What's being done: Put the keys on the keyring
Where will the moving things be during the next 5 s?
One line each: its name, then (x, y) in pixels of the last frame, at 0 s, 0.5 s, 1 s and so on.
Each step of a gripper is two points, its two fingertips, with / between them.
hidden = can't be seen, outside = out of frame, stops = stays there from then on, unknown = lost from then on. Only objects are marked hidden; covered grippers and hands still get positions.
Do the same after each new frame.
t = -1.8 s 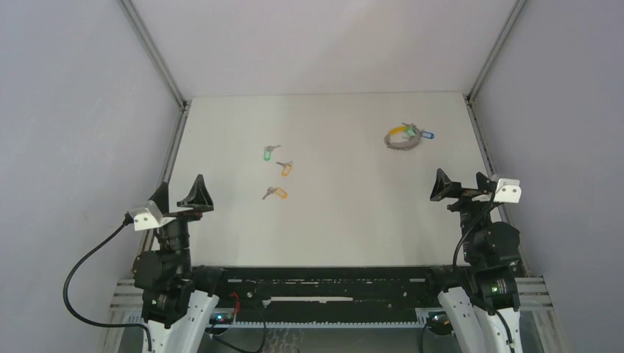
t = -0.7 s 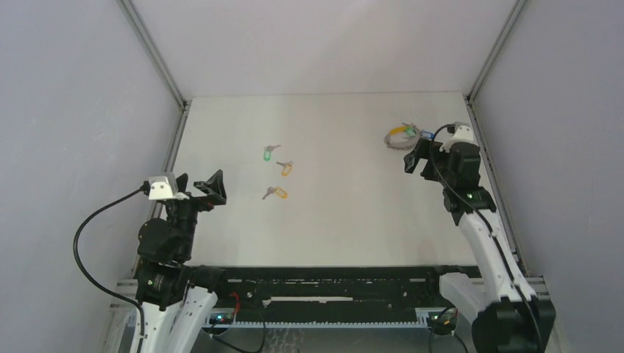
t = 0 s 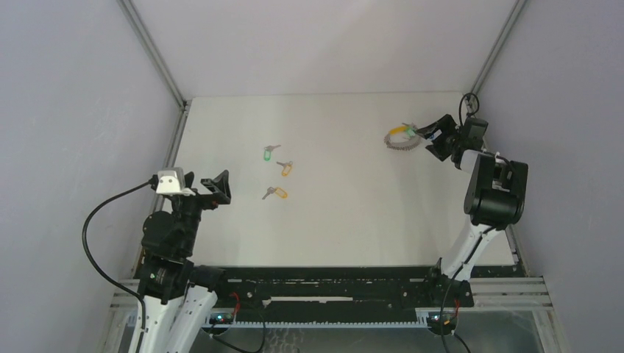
large keyring with yellow sleeve and tagged keys: (404, 137) (404, 137) (400, 136) (391, 135) (366, 160) (343, 186) (331, 200) (330, 206) (330, 208) (329, 203) (329, 199)
robot's left gripper: (195, 171)/(226, 170) (197, 171)/(227, 170) (197, 172)/(228, 170) (203, 172)/(233, 173) (223, 173)/(250, 177) (265, 174)/(284, 179) (293, 175)/(306, 180) (310, 191)/(315, 196) (319, 197)/(321, 199) (319, 197)/(319, 197) (319, 193)/(319, 193)
robot's right gripper: (418, 131)/(428, 146) (417, 131)/(422, 144) (415, 139)/(415, 140) (408, 135)/(408, 136) (381, 152)/(382, 152) (356, 170)/(356, 170) (337, 189)/(337, 188) (337, 193)/(338, 192) (336, 194)/(336, 193) (343, 193)/(349, 180) (343, 196)/(348, 180)

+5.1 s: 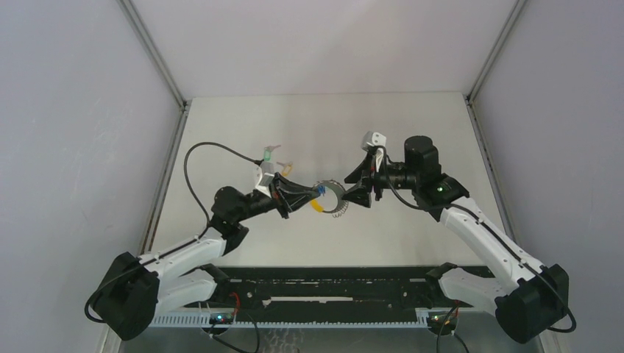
large keyring with yellow sleeve and tagged keys: (330, 198) (331, 199) (332, 213) hidden (369, 200) (360, 201) (352, 203) (348, 208) (345, 212) stops
robot's left gripper: (319, 192)/(319, 192) (321, 191)/(321, 191) (299, 186)/(306, 198) (272, 192)/(286, 199) (273, 198)/(288, 202) (284, 186)/(299, 192) (307, 183)/(316, 199) (319, 184)/(322, 205) (329, 200)/(327, 217) (333, 206)/(331, 218) (334, 212)/(332, 219)
robot's right gripper: (340, 196)/(344, 181) (337, 196)/(337, 193) (340, 209)/(340, 207) (346, 211)/(346, 210) (364, 198)/(364, 197) (363, 193)/(363, 192) (362, 198)/(362, 196) (356, 205)/(356, 203) (350, 209)/(350, 207) stops

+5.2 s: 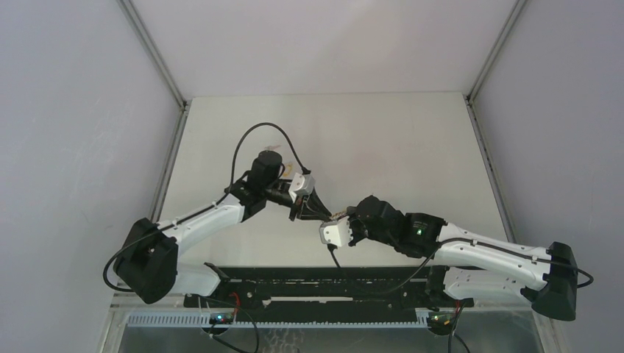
large keyring with yellow sleeve and tagged keys: (344, 214) (340, 211) (330, 207) (319, 214) (313, 221) (314, 221) stops
robot's left gripper: (331, 217)/(331, 219) (328, 213)/(328, 213) (320, 203)/(320, 203) (313, 203)/(313, 203) (318, 212)/(318, 212) (328, 211)/(328, 211) (332, 221)/(332, 221) (323, 222)/(328, 230) (309, 214)/(318, 221) (288, 213)/(300, 218) (278, 215)/(291, 218)
robot's right gripper: (348, 211)/(348, 210) (347, 208)/(347, 205) (347, 203)/(350, 192) (337, 207)/(339, 199) (331, 211)/(333, 203) (339, 203)/(343, 196) (353, 199)/(359, 194) (353, 198)/(359, 193) (344, 211)/(348, 205) (327, 215)/(328, 207) (332, 222)/(331, 215)

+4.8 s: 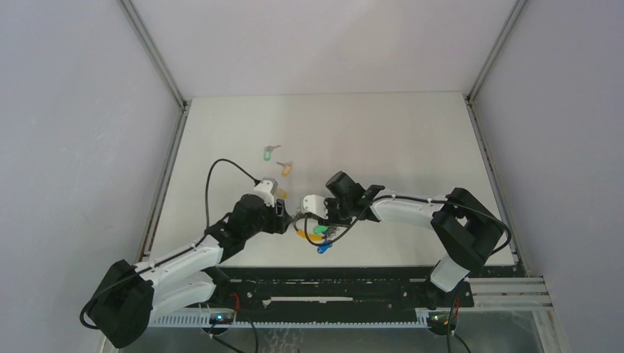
robot's left gripper: (278, 215)/(291, 218) (281, 215)/(294, 218) (282, 218)/(294, 220) (284, 220)/(294, 223) (288, 216)/(299, 219) (297, 206)/(307, 209) (302, 209)/(311, 211) (288, 213)/(299, 214) (282, 211)/(294, 213) (283, 214)/(295, 216) (285, 216)/(297, 218)
robot's right gripper: (331, 223)/(331, 216) (334, 217)/(333, 210) (333, 217)/(332, 211) (330, 218)/(330, 216) (327, 216)/(327, 215) (322, 217)/(322, 216) (322, 214)/(322, 213) (330, 228)/(331, 226) (328, 227)/(329, 224) (329, 227)/(330, 224) (325, 230)/(326, 228)

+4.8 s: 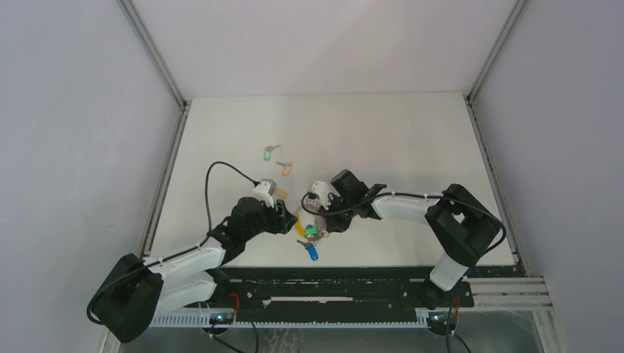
large keyring with yellow sleeve and tagged keys: (312, 222) (310, 223) (308, 223) (307, 223) (311, 216) (317, 214) (317, 214) (322, 208) stops
robot's left gripper: (284, 215)/(296, 218) (285, 216)/(297, 219) (292, 220)/(296, 221) (294, 221)/(298, 222) (295, 206)/(301, 207) (298, 197)/(305, 202) (309, 206)/(315, 213) (319, 213)/(324, 219) (317, 216)/(325, 222) (322, 212)/(325, 214) (323, 209)/(323, 209)
robot's right gripper: (327, 230)/(328, 228) (325, 230)/(326, 227) (323, 233)/(324, 230) (323, 233)/(324, 232) (322, 215)/(322, 215) (325, 211)/(325, 210) (323, 205)/(323, 204) (328, 207)/(329, 206) (329, 205)/(329, 205) (329, 205)/(329, 204) (324, 222)/(325, 216)

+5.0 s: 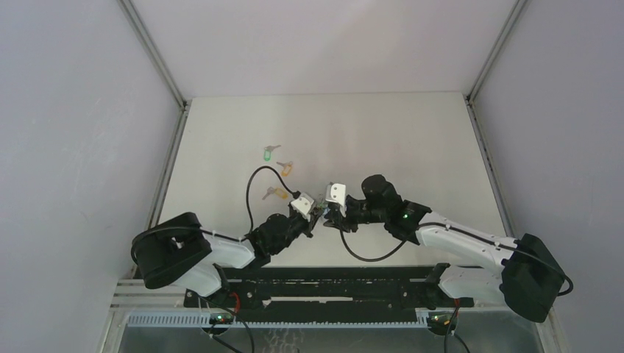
robot's left gripper: (323, 208)/(323, 208) (320, 209)/(320, 209) (311, 211)/(311, 211) (311, 214)/(311, 214) (311, 214)/(311, 214) (310, 214)/(310, 214) (310, 214)/(310, 214) (310, 214)/(310, 214) (313, 210)/(313, 210) (297, 203)/(308, 213) (297, 201)/(306, 210)
robot's right gripper: (324, 223)/(324, 218) (331, 206)/(334, 198) (319, 187)/(326, 177) (308, 200)/(316, 189) (309, 207)/(315, 198) (308, 208)/(313, 200) (312, 204)/(313, 202) (318, 199)/(318, 198) (321, 194)/(321, 193) (330, 200)/(330, 199) (324, 201)/(324, 200)

